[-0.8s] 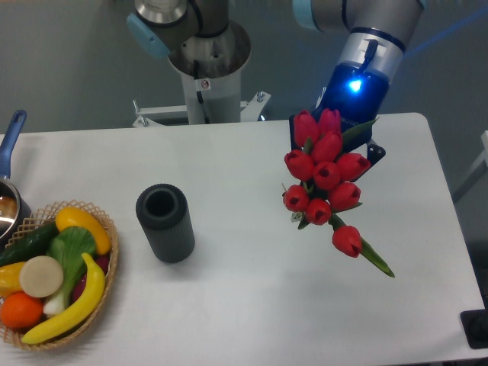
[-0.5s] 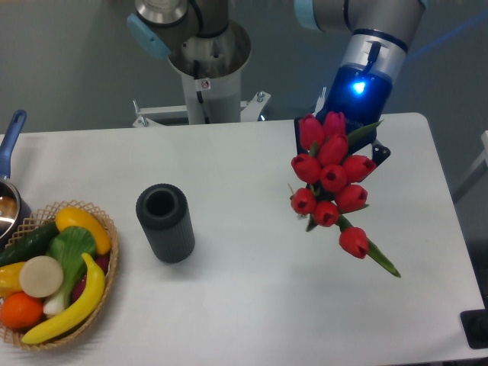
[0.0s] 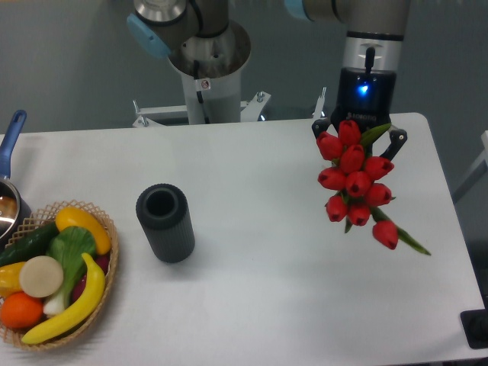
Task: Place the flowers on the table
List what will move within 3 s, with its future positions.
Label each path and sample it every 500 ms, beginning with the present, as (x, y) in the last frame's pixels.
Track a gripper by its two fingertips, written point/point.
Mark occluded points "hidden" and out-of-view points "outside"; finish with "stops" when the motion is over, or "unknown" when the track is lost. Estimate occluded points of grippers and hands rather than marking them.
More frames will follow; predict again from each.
red tulip bouquet: (358, 181) (355, 185) (336, 217) (323, 239) (304, 249) (296, 246) (292, 244)
gripper: (362, 189)/(340, 186) (368, 174)/(349, 172) (350, 210)/(334, 205) (337, 232)/(323, 226) (349, 239)/(311, 222) (385, 230)/(342, 214) (405, 217)/(367, 191)

